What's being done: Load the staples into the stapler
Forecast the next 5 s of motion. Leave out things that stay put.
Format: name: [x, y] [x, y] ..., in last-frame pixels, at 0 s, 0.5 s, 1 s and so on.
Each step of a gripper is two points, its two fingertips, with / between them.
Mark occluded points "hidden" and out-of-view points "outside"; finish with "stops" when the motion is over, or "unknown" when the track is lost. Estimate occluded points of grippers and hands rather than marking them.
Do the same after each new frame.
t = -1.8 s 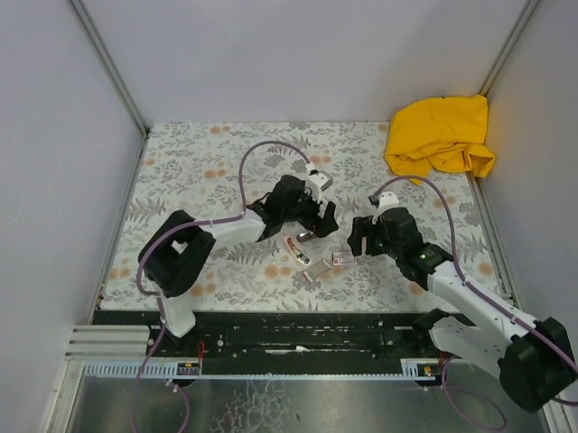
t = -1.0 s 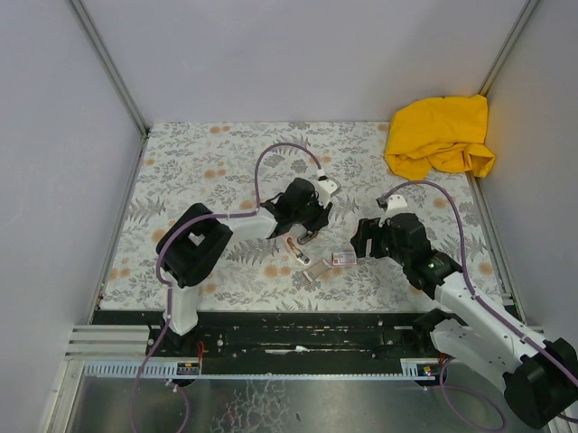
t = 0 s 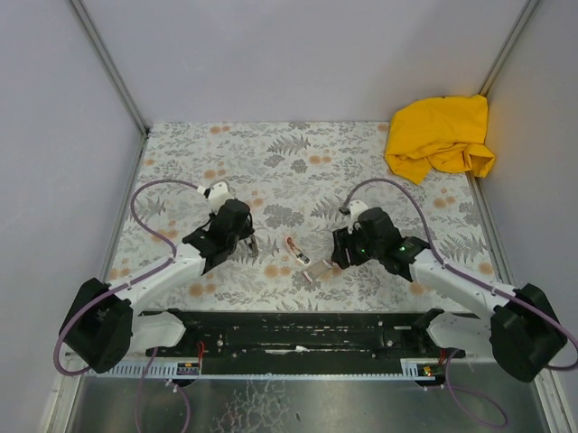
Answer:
small metal stapler: [252, 244] [252, 263] stops
robot's left gripper: [242, 222]/[247, 220] [240, 244]/[244, 241] [235, 249]/[254, 236] [228, 237]/[254, 221] [225, 232]/[251, 217] [223, 232]/[249, 217] [235, 231]/[263, 225] [246, 237]/[272, 235] stops
robot's right gripper: [332, 258]/[347, 250] [322, 264]/[331, 258] [316, 269]/[323, 264] [312, 272]/[316, 269] [309, 273]/[313, 270] [311, 270]/[311, 270] [311, 265]/[311, 265] [313, 272]/[319, 267] [306, 270]/[313, 264] [306, 271]/[313, 266] [308, 273]/[314, 269]

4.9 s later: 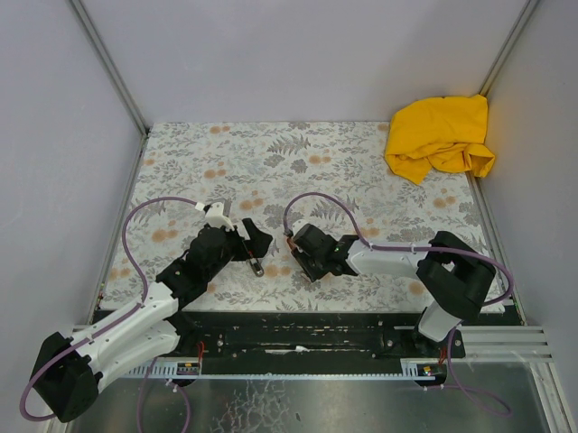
robot's left gripper: [245, 238]/[272, 236] [245, 238]/[271, 236] [251, 235]/[276, 236] [283, 240]/[296, 247] [290, 243]/[298, 252] [280, 234]/[293, 259] [295, 242]/[307, 267] [299, 245]/[305, 257] [301, 247]/[305, 254] stops
robot's right gripper: [308, 273]/[314, 268] [309, 272]/[313, 270] [308, 252]/[311, 250] [305, 241]/[307, 239] [301, 238]/[302, 236] [301, 243]/[301, 242] [299, 246]/[299, 246] stops

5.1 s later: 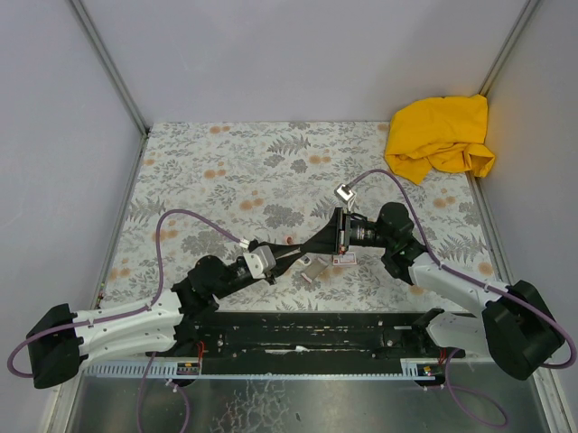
robot's left gripper: [304, 247]/[306, 250] [297, 252]/[298, 255] [285, 274]/[287, 275] [284, 288]/[287, 290] [289, 287]/[293, 290] [286, 281]/[300, 292] [251, 224]/[278, 229] [225, 230]/[249, 226] [211, 224]/[236, 219] [212, 224]/[237, 220] [217, 226]/[241, 223]
robot's right gripper: [301, 248]/[301, 248] [305, 247]/[307, 247] [325, 250]/[335, 249] [330, 253]/[340, 251] [332, 258]/[342, 255] [333, 259]/[343, 256] [312, 274]/[324, 267] [289, 282]/[301, 274] [283, 285]/[291, 279] stops

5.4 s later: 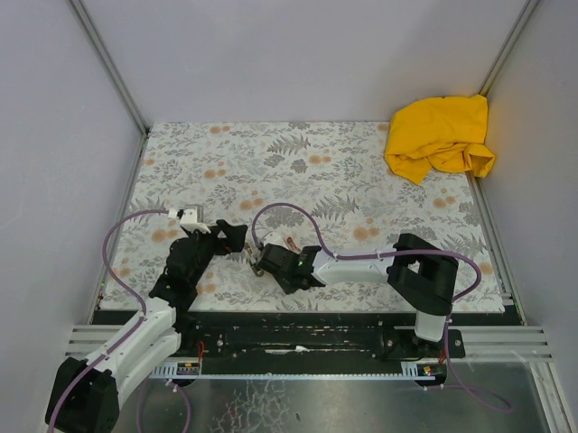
small metal stapler: [253, 260] [253, 260] [253, 260] [256, 261] [268, 265] [269, 268] [268, 266] [270, 268] [274, 272] [277, 275] [277, 275]
robot's left gripper: [222, 225]/[245, 224] [229, 226]/[251, 229] [240, 238]/[253, 239] [250, 241]/[255, 241] [265, 244]/[268, 245] [264, 245]/[268, 247] [265, 246]/[268, 247] [265, 245]/[268, 247] [271, 254]/[275, 256] stops
robot's right gripper: [288, 284]/[291, 282] [293, 275]/[295, 273] [295, 273]/[296, 272] [296, 274]/[297, 273] [294, 282]/[301, 276] [297, 291]/[304, 286] [295, 293]/[300, 289] [297, 292]/[299, 290] [293, 278]/[295, 276] [288, 277]/[290, 275] [283, 276]/[286, 274]

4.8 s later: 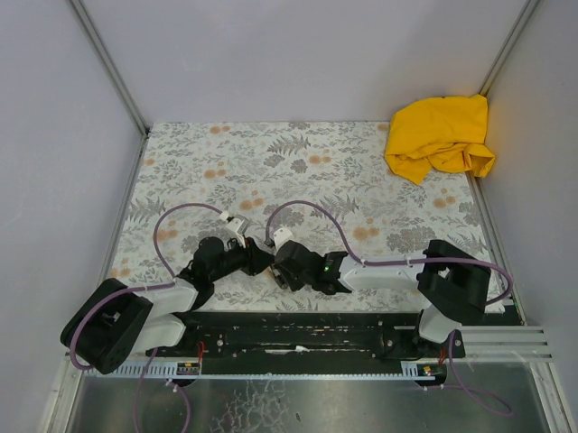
robot's left gripper: [273, 254]/[277, 256] [274, 254]/[277, 256] [273, 254]/[277, 256] [273, 255]/[276, 256] [272, 250]/[275, 252] [265, 255]/[269, 255] [264, 259]/[274, 260] [271, 261]/[283, 263] [276, 266]/[288, 270] [280, 268]/[294, 272] [278, 258]/[297, 268]
robot's right gripper: [286, 277]/[288, 275] [279, 277]/[282, 275] [280, 278]/[282, 276] [278, 279]/[282, 275] [276, 274]/[288, 265] [297, 285]/[312, 278] [293, 283]/[309, 278] [291, 283]/[305, 279] [291, 287]/[298, 285] [290, 286]/[296, 284] [302, 284]/[319, 275]

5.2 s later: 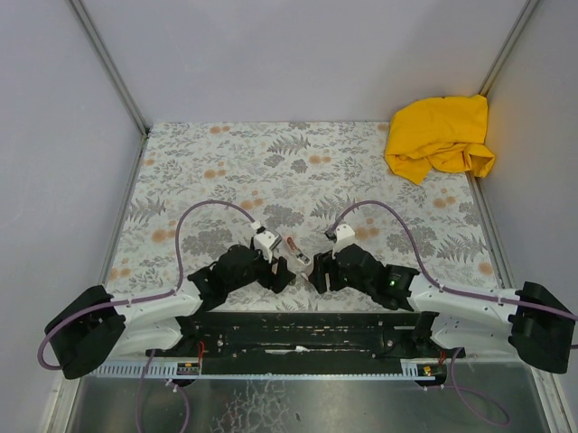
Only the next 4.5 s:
robot's left gripper: [279, 260]/[295, 273] [284, 265]/[297, 280] [291, 266]/[298, 273] [286, 268]/[296, 276] [289, 274]/[302, 283] [278, 280]/[294, 289] [281, 285]/[287, 289] [288, 293]/[294, 297] [296, 291]/[301, 295] [298, 290]/[303, 294]
robot's right gripper: [309, 277]/[328, 268] [310, 278]/[329, 269] [311, 275]/[330, 266] [312, 275]/[331, 266] [310, 276]/[334, 265] [313, 273]/[338, 263] [312, 275]/[338, 267] [295, 279]/[317, 281] [289, 282]/[306, 287] [295, 280]/[301, 282]

